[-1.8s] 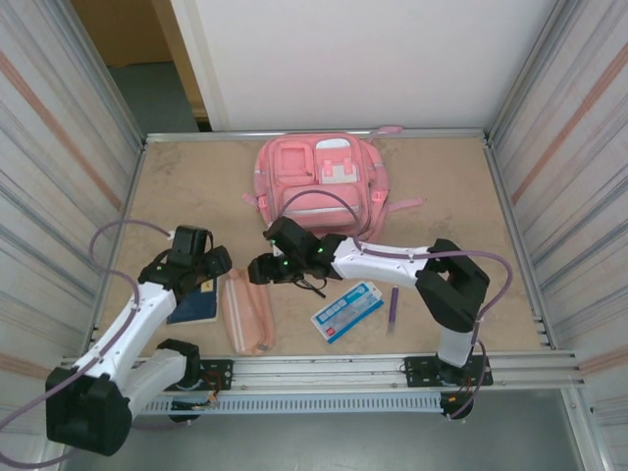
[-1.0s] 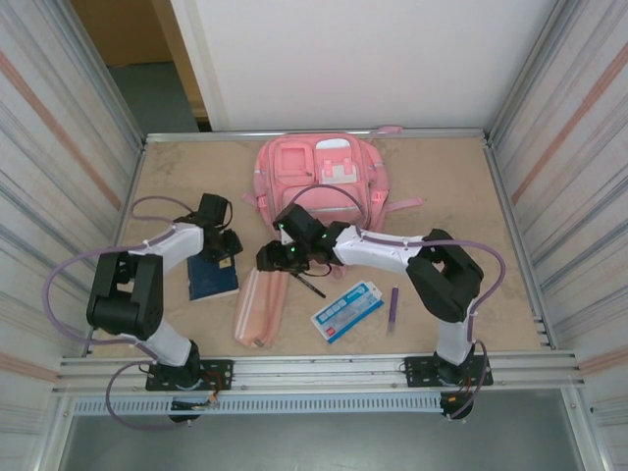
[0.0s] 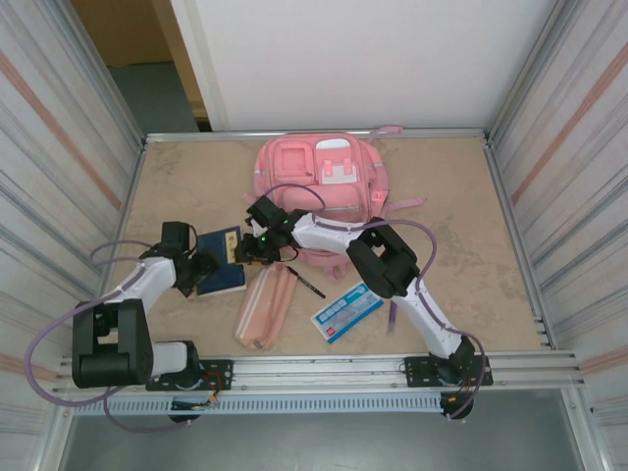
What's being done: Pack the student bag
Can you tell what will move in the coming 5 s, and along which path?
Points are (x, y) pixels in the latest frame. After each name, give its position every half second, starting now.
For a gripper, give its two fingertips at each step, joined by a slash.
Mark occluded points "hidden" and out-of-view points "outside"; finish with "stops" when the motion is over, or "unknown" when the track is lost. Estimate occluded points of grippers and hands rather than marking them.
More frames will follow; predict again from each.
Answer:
dark blue book: (220, 261) (224, 261) (229, 260) (224, 253) (226, 241) (259, 221) (280, 218) (301, 213) (346, 201) (402, 199) (412, 213)
robot's left gripper: (199, 281)/(217, 265) (206, 279)/(227, 263) (215, 274)/(230, 262) (230, 257)/(233, 255) (221, 246)/(222, 244) (262, 228)/(264, 226) (291, 226)/(292, 224) (305, 223)/(305, 219) (295, 234)/(313, 225) (307, 222)/(325, 242) (322, 216)/(331, 232)
robot's right gripper: (236, 262)/(246, 264) (250, 257)/(255, 258) (250, 260)/(253, 261) (248, 260)/(251, 260) (252, 245)/(263, 244) (300, 232)/(320, 249) (297, 223)/(308, 243) (320, 216)/(322, 218) (366, 200)/(367, 202) (427, 215)/(428, 216) (434, 223)/(436, 225)

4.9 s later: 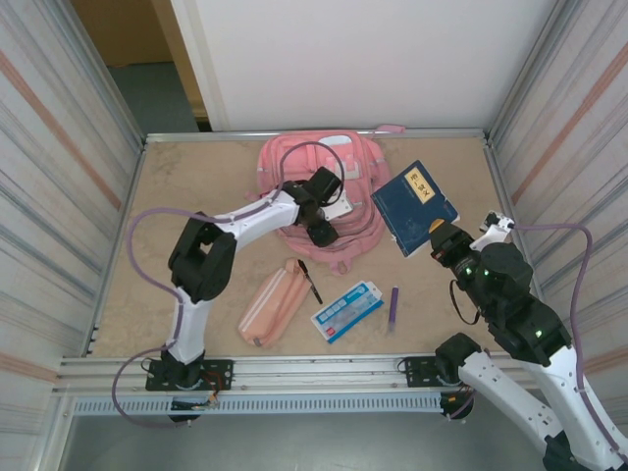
pink backpack: (324, 195) (325, 190) (325, 189) (325, 186) (328, 184) (336, 193) (340, 203) (342, 204) (341, 203) (339, 201) (335, 199)
dark blue book: (415, 208) (400, 232) (414, 242) (419, 244) (400, 243) (373, 243) (368, 207) (352, 194) (344, 195) (338, 199) hidden
robot's left gripper: (319, 213)/(331, 235) (334, 202)/(334, 202) (336, 183)/(345, 210) (332, 205)/(338, 228) (340, 207)/(341, 207) (342, 175)/(343, 176) (343, 175)/(343, 176) (345, 173)/(346, 173) (349, 168)/(350, 168) (343, 165)/(344, 165) (338, 165)/(339, 166)
robot's right gripper: (434, 223)/(436, 224) (421, 240)/(423, 241) (423, 257)/(425, 259) (441, 254)/(442, 256) (424, 251)/(425, 253) (394, 250)/(395, 251) (386, 211)/(387, 212) (364, 187)/(365, 189) (346, 195)/(347, 197) (350, 194)/(352, 201) (357, 188)/(362, 202)

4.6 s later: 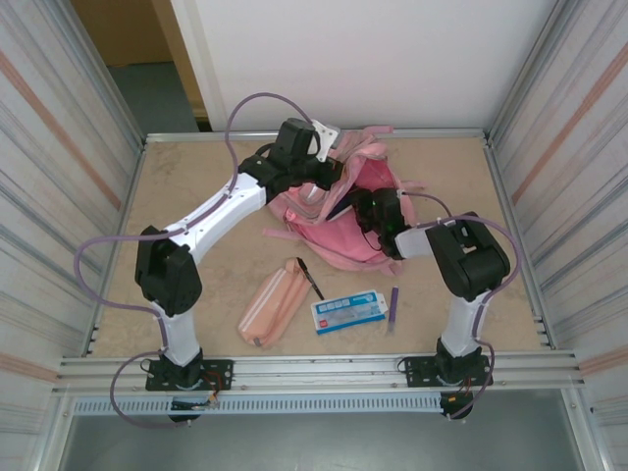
pink backpack: (339, 201) (334, 198) (329, 195) (325, 192) (323, 191) (314, 195) (303, 198) (295, 198) (287, 198) (292, 197) (295, 199)
robot's left gripper: (341, 165)/(342, 165) (338, 165)/(338, 166) (331, 169)/(343, 176) (265, 189)/(282, 186) (259, 208)/(275, 203) (265, 212)/(265, 212) (270, 236)/(270, 236) (253, 250)/(270, 242) (251, 254)/(264, 246) (269, 232)/(269, 232) (271, 232)/(272, 232)
robot's right gripper: (352, 194)/(354, 203) (358, 193)/(363, 206) (377, 216)/(391, 230) (383, 244)/(398, 253) (365, 249)/(380, 256) (353, 248)/(366, 254) (349, 231)/(361, 236) (350, 214)/(361, 219) (339, 223)/(352, 227) (305, 256)/(320, 252) (284, 259)/(299, 251)

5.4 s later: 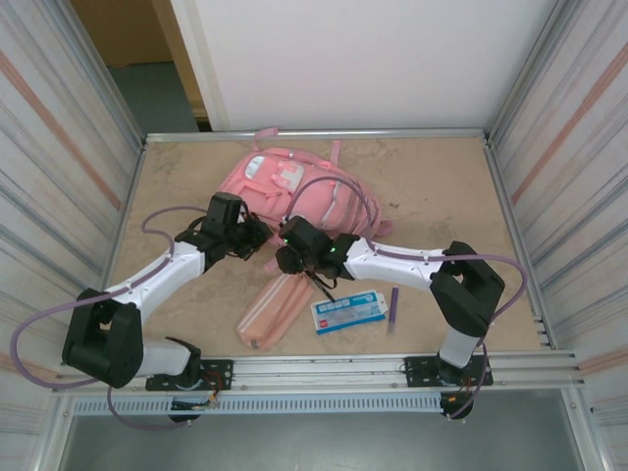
pink backpack: (296, 200) (298, 203) (299, 205) (300, 208) (300, 208) (300, 208) (301, 207) (299, 205) (308, 203) stops
robot's left gripper: (273, 233)/(274, 232) (275, 233)/(276, 233) (274, 233)/(275, 233) (274, 243)/(274, 242) (274, 242)/(274, 242) (273, 244)/(274, 243) (272, 245)/(272, 244) (261, 240)/(261, 239) (249, 214)/(254, 205) (266, 225)/(279, 214) (272, 253)/(285, 242)
robot's right gripper: (282, 258)/(293, 254) (282, 257)/(299, 251) (281, 259)/(290, 253) (286, 273)/(295, 258) (285, 267)/(292, 254) (282, 258)/(284, 254) (288, 261)/(289, 260) (332, 270)/(332, 269) (338, 271)/(339, 270) (328, 260)/(329, 260) (320, 258)/(320, 257)

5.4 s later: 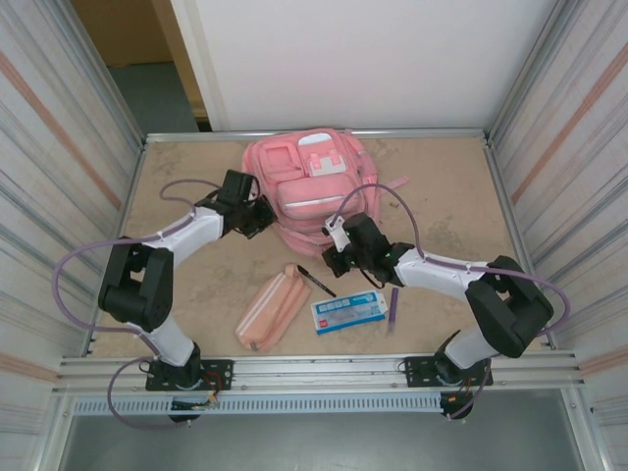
peach pencil case: (273, 308) (273, 308) (269, 310) (259, 316) (255, 318) stops
black pen: (316, 282) (316, 282) (308, 282) (284, 283) (278, 283) stops
robot's left gripper: (275, 216)/(275, 216) (252, 194)/(254, 193) (265, 222)/(279, 213) (263, 246)/(277, 235) (272, 232)/(272, 232) (265, 212)/(266, 212) (250, 206)/(250, 206) (230, 206)/(241, 200) (251, 203)/(267, 199) (259, 204)/(273, 196) (266, 193)/(266, 192)
robot's right gripper: (324, 255)/(324, 254) (337, 253)/(338, 253) (317, 251)/(317, 251) (291, 259)/(291, 258) (294, 253)/(294, 253) (344, 237)/(345, 237) (365, 217)/(366, 217) (368, 221)/(375, 221) (388, 207)/(412, 204) (397, 211)/(432, 211) (368, 226)/(398, 224)

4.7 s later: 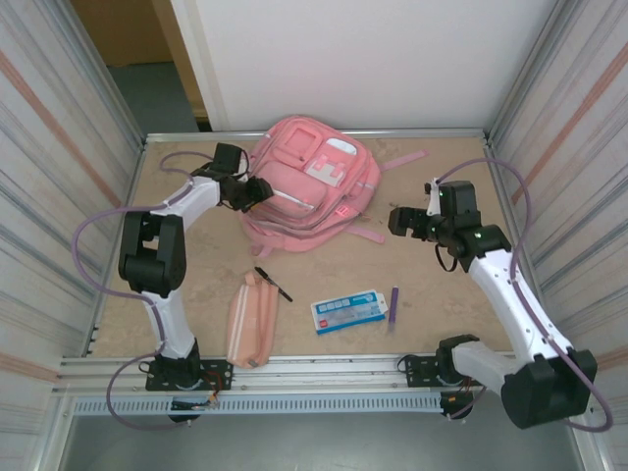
robot's left gripper: (262, 200)/(272, 194) (264, 190)/(265, 190) (262, 188)/(262, 188) (265, 180)/(265, 180) (255, 193)/(265, 184) (253, 198)/(263, 189) (257, 189)/(257, 188) (281, 191)/(281, 191) (264, 206)/(276, 195) (268, 213)/(275, 208) (288, 204)/(289, 204)
robot's right gripper: (393, 219)/(427, 222) (357, 219)/(384, 212) (345, 210)/(359, 198) (338, 205)/(349, 191) (343, 211)/(348, 205) (341, 204)/(341, 204) (341, 204)/(341, 204) (329, 216)/(329, 216) (333, 221)/(333, 221) (329, 219)/(329, 219) (323, 233)/(327, 232)

